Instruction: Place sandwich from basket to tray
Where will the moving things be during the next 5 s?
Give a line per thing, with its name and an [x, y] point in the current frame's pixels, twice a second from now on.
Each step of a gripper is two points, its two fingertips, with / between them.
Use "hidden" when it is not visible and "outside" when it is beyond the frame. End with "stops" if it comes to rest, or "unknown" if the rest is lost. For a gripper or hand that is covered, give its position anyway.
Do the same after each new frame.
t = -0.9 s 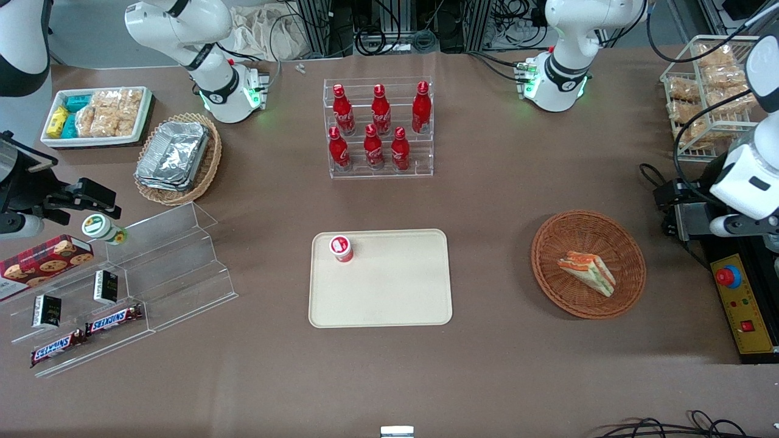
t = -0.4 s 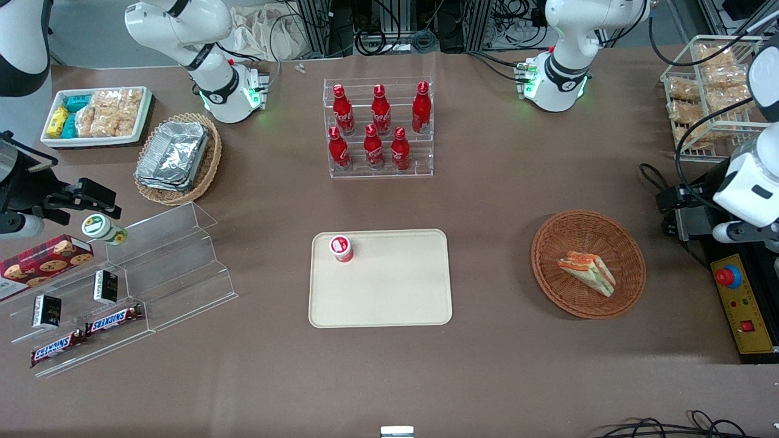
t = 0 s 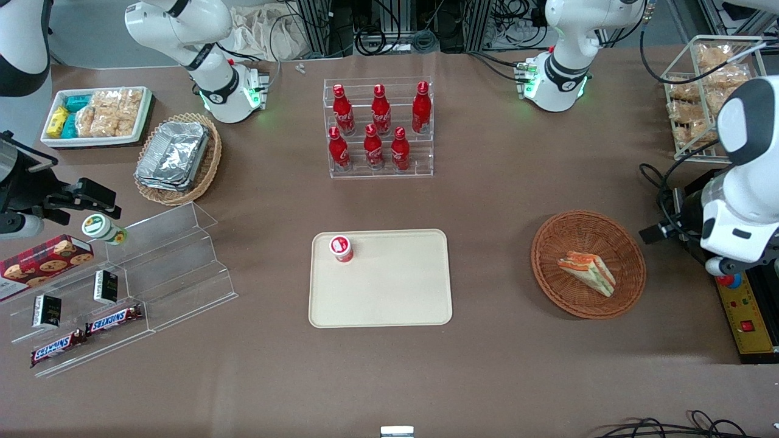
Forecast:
wrapped triangular sandwich: [588, 271] [588, 271] [588, 271] [588, 271] [588, 271] [588, 271] [588, 272] [559, 263] [514, 248] [452, 257] [440, 264]
gripper: [645, 241]/[685, 223] [625, 271]/[644, 239] [600, 284]/[614, 252] [596, 284]/[610, 252] [591, 282]/[605, 251] [586, 282]/[597, 253] [587, 277]/[591, 265] [592, 261]/[595, 255] [535, 239]/[541, 233] [446, 249]/[453, 247] [435, 266]/[442, 265]

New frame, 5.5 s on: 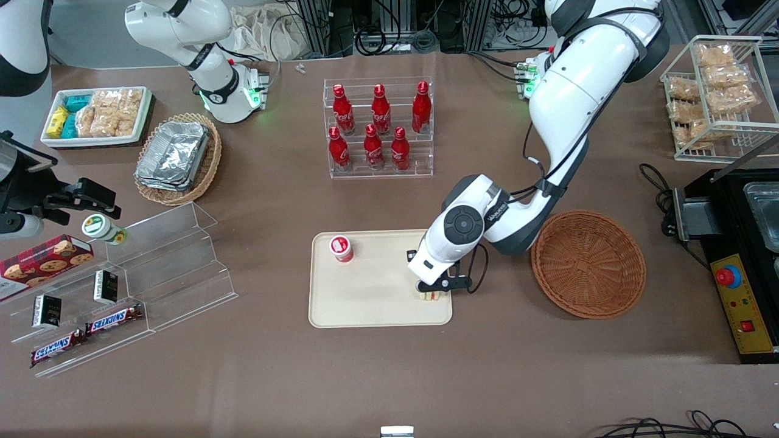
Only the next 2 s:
gripper: [423, 263]/[430, 263] [417, 275]/[442, 271] [495, 274]/[532, 257] [590, 256]/[630, 239] [639, 221]/[681, 212]

